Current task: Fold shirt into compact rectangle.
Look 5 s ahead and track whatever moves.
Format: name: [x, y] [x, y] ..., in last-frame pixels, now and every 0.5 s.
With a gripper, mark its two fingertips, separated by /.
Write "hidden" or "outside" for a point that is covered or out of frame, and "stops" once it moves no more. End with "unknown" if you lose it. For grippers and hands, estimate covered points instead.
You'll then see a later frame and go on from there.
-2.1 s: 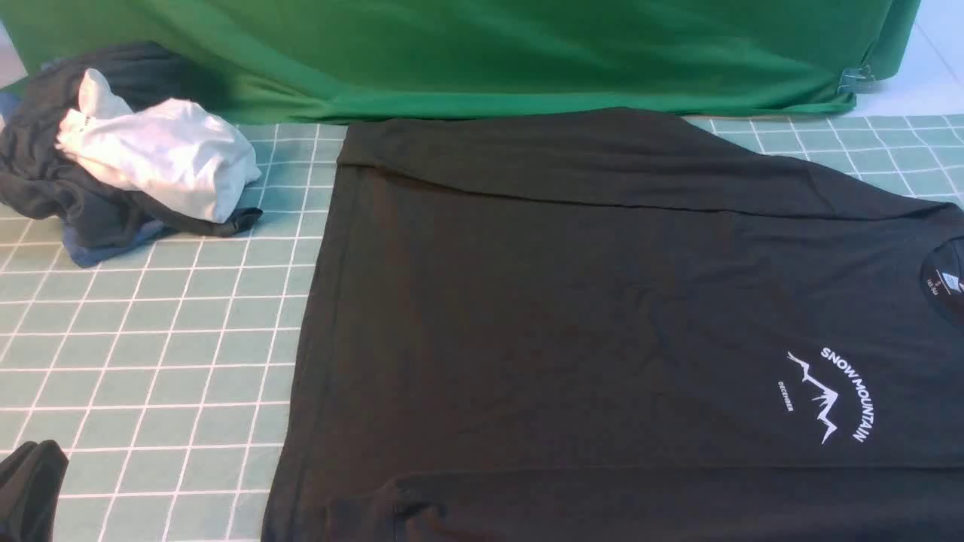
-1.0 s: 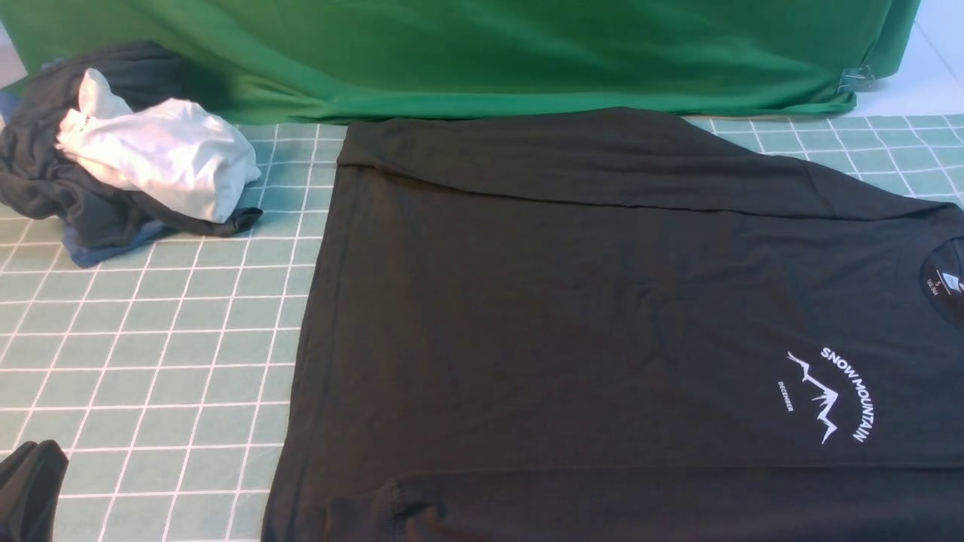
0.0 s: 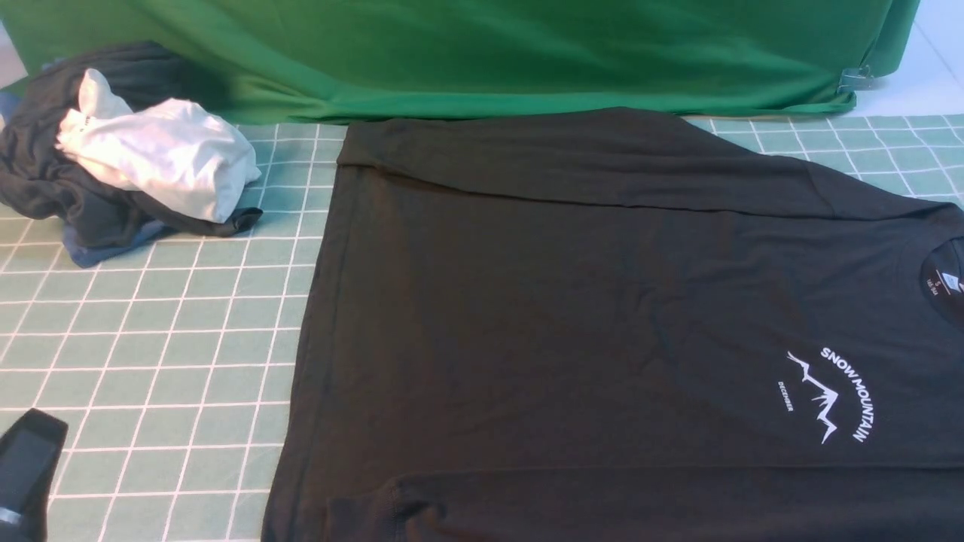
robot's left gripper: [42, 427]/[43, 426] outside [144, 355]/[147, 355] [301, 512]/[306, 512] [310, 512]/[361, 515] [326, 516]/[379, 519] [365, 518]/[377, 519] [383, 374]/[384, 374] [346, 271]/[347, 271] [331, 236]/[357, 230] [369, 191]/[398, 178]

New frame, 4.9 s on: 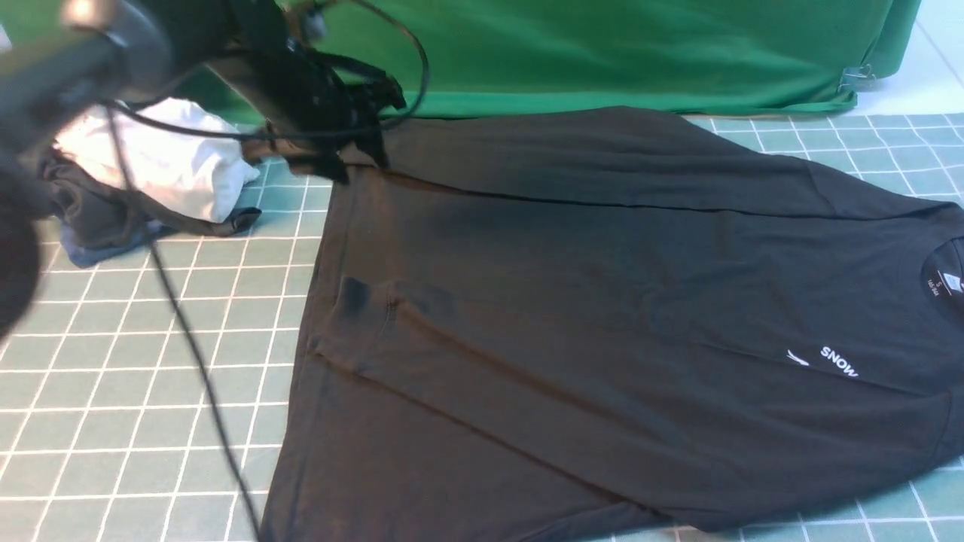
robot's left gripper: [349, 174]/[381, 162] [399, 187]/[420, 169] [396, 170]/[408, 145] [382, 183]/[392, 158] [374, 172]/[383, 147] [376, 156]/[379, 149] [373, 92]/[374, 91] [379, 134]/[380, 134] [345, 245]/[347, 245] [324, 352]/[348, 343] [209, 360]/[291, 349]

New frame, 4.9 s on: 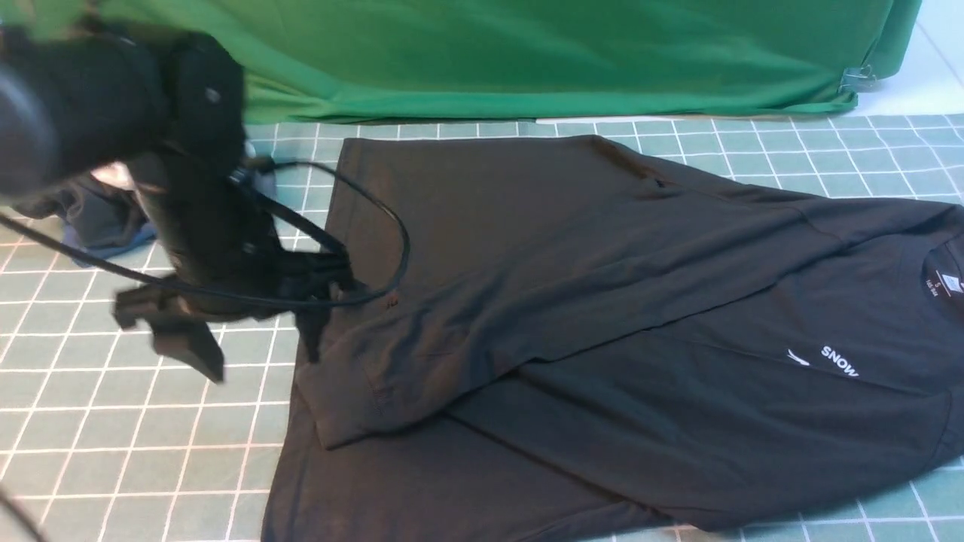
robot's left gripper: [229, 368]/[306, 355] [213, 527]/[292, 513] outside outside/[330, 536] outside/[305, 535] outside outside [276, 531]/[278, 531] [281, 525]/[283, 525] [285, 514]/[287, 514] [276, 540]/[278, 540]
robot's right gripper: outside outside outside outside outside outside outside [796, 450]/[835, 417] [777, 531]/[802, 475] [737, 498]/[746, 479] outside

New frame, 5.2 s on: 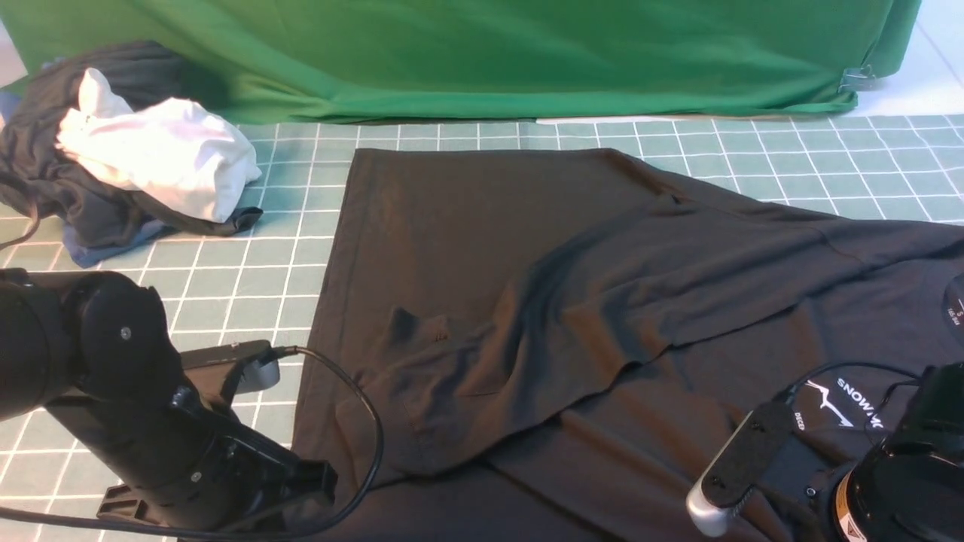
black long-sleeve shirt: [621, 367] [616, 373] [615, 378] [615, 378] [615, 378] [615, 378] [617, 375] [623, 367] [620, 325] [613, 300] [615, 287]
robot's left gripper: outside outside outside outside outside outside outside [315, 443]/[317, 442] [276, 316]/[277, 316] [282, 233]/[284, 232] [309, 190]/[310, 190]
robot's right gripper: outside outside outside outside outside outside outside [779, 517]/[783, 512] [756, 389]/[761, 384] [775, 263]/[780, 260] [712, 217]/[716, 215]

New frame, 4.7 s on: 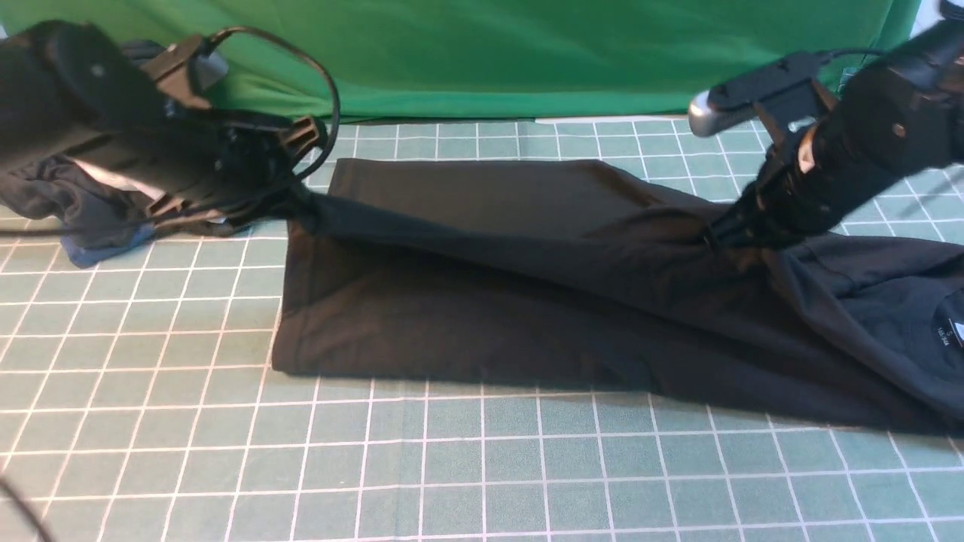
black long-sleeve shirt: [615, 297] [616, 279] [617, 262] [618, 259] [618, 259] [615, 252] [610, 242] stops
robot's left gripper: [301, 204]/[303, 203] [313, 184]/[314, 183] [325, 153]/[327, 153] [325, 160]/[327, 159] [325, 160]/[326, 159] [325, 160]/[326, 159] [318, 113]/[319, 112] [300, 95]/[327, 75] [335, 153]/[342, 150] [362, 159]/[363, 159] [434, 173]/[435, 173]
robot's right gripper: [755, 233]/[760, 231] [697, 200]/[701, 198] [691, 167]/[697, 165] [703, 113]/[741, 96] [678, 201]/[708, 191] [684, 194]/[688, 193] [674, 143]/[682, 141] [669, 101]/[695, 93] [611, 204]/[612, 203] [612, 92]/[613, 92] [685, 102]/[686, 102]

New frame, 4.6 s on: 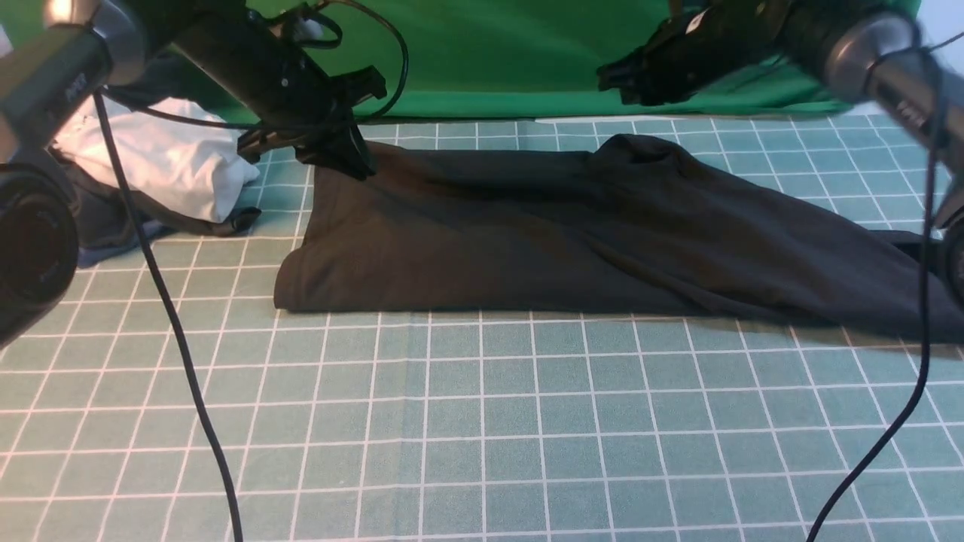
robot's left gripper: [365, 166]/[367, 166] [457, 179]/[458, 178] [447, 135]/[448, 135] [382, 104]/[383, 104] [333, 123]/[338, 121] [349, 120]/[358, 116] [352, 109]/[362, 105] [351, 109]/[363, 104] [335, 129]/[355, 121] [319, 164]/[344, 152] [285, 305]/[317, 294]
robot's right gripper: [626, 93]/[627, 93] [686, 103]/[688, 103] [686, 97]/[688, 97] [795, 77]/[797, 77] [907, 266]/[958, 263] [948, 314]/outside outside outside [934, 260]/outside [917, 277]/[951, 274] [923, 278]/[929, 277]

